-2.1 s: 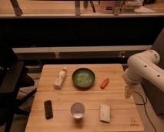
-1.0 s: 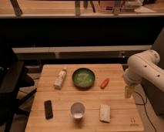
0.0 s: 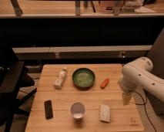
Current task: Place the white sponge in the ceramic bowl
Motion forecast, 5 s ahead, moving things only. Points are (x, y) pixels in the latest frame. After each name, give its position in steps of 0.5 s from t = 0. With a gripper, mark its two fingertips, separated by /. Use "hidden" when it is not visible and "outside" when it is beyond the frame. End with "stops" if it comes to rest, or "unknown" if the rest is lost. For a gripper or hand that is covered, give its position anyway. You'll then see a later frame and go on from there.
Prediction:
robot's right gripper: (125, 101)/(118, 82) (123, 104)/(113, 86) (120, 107)/(109, 89) (118, 110)/(106, 93) (117, 112)/(104, 96) (115, 115)/(102, 99) (115, 116)/(102, 101) (115, 116)/(102, 101) (115, 116)/(102, 102) (115, 116)/(103, 102) (115, 116)/(103, 103)

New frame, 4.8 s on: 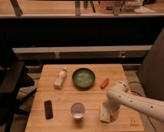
white sponge: (105, 114) (105, 115) (107, 113) (108, 109) (109, 104) (108, 99) (107, 94) (106, 91) (103, 87) (98, 84) (95, 82)
robot's right gripper: (115, 116)/(103, 103) (113, 114)/(104, 104) (110, 109)/(108, 108) (111, 103)/(110, 101) (111, 97)/(110, 96) (111, 93)/(110, 92) (110, 89)/(108, 88) (107, 84)/(106, 83) (103, 81)/(102, 80) (99, 79)/(98, 78) (96, 77)/(95, 76)

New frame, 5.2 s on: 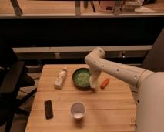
white sponge: (94, 81) (93, 80) (92, 79) (91, 78) (90, 77) (90, 77) (90, 76) (90, 76) (90, 76) stops
robot's right gripper: (95, 76)/(94, 75) (94, 75)/(92, 74) (93, 74)/(91, 73) (92, 73)/(91, 72) (91, 72)/(90, 71) (91, 72)/(90, 71) (92, 72)/(89, 70) (91, 71)/(88, 70) (92, 72)/(88, 69) (92, 71)/(87, 69) (93, 72)/(86, 68)

